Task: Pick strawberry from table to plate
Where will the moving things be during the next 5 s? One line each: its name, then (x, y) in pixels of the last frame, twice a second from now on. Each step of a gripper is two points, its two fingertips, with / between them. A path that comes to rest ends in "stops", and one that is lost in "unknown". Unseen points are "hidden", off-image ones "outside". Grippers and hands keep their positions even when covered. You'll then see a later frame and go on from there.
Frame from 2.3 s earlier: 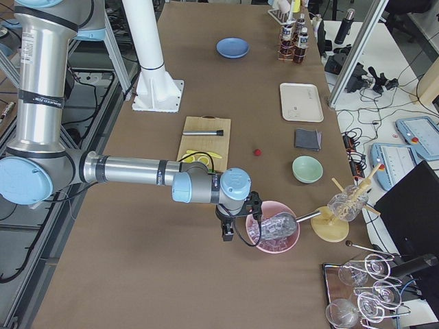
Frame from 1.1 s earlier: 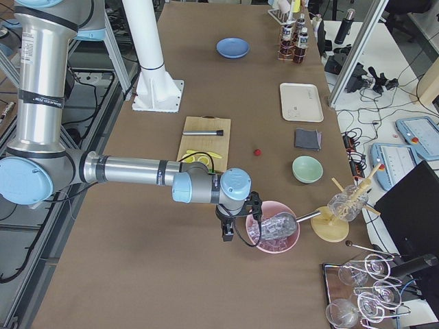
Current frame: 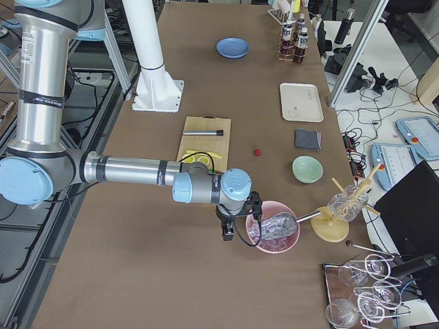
blue plate: (233, 48) (233, 48) (233, 48) (233, 48) (233, 49) (233, 51) (241, 58) (245, 75) (249, 91) (250, 94) (250, 97)
robot's left gripper: outside/(249, 3) (258, 10)/(252, 13) (252, 21)/(248, 25) (241, 37)/(237, 40) (238, 44)/(234, 46) (237, 47)/(237, 47) (247, 52)/(247, 52) (256, 66)/(256, 66) (254, 82)/(254, 83) (256, 86)/(255, 86) (260, 61)/(257, 65)
robot's right gripper: (222, 211)/(225, 235) (229, 206)/(234, 229) (236, 201)/(238, 224) (235, 201)/(237, 223) (235, 201)/(236, 224) (235, 201)/(237, 224) (235, 201)/(237, 224) (235, 201)/(237, 224) (235, 201)/(237, 224) (236, 199)/(238, 221) (247, 178)/(248, 198)

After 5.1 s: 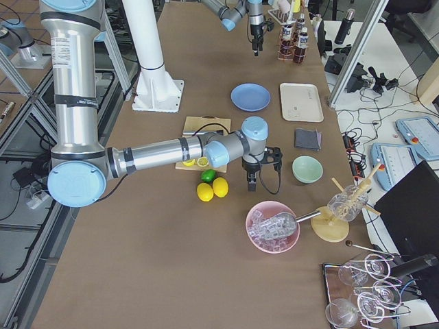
red strawberry: hidden (257, 152) (257, 152) (257, 152) hidden hidden hidden hidden hidden (249, 97) (248, 98)
robot's left gripper: (262, 55)/(258, 59) (265, 25)/(262, 30) (261, 5)/(258, 10) (257, 0)/(255, 7) (257, 0)/(255, 7) (256, 1)/(255, 7) (256, 1)/(255, 7) (255, 1)/(254, 7) (255, 1)/(253, 7) (253, 2)/(252, 8) (251, 3)/(250, 8)
robot's right gripper: (250, 171)/(251, 190) (257, 143)/(255, 158) (257, 131)/(256, 146) (259, 136)/(257, 149) (260, 145)/(258, 157) (259, 148)/(258, 158) (256, 147)/(256, 151) (258, 125)/(257, 129) (254, 105)/(251, 108) (251, 97)/(247, 100) (249, 98)/(246, 101)

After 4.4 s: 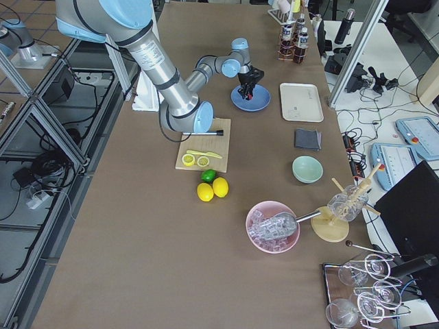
robot's left gripper: (254, 1)/(252, 7) (251, 2)/(250, 8) (249, 3)/(248, 8) (248, 3)/(247, 8) (248, 3)/(247, 9) (247, 4)/(247, 9) outside/(246, 5) stops
robot's right gripper: (251, 97)/(248, 100) (249, 98)/(246, 101) (250, 97)/(244, 102) (255, 92)/(246, 101) (262, 100)/(255, 110) (270, 125)/(268, 137) (270, 152)/(272, 168) (259, 188)/(264, 208) (235, 217)/(238, 241) (227, 230)/(229, 254) (227, 230)/(229, 255)

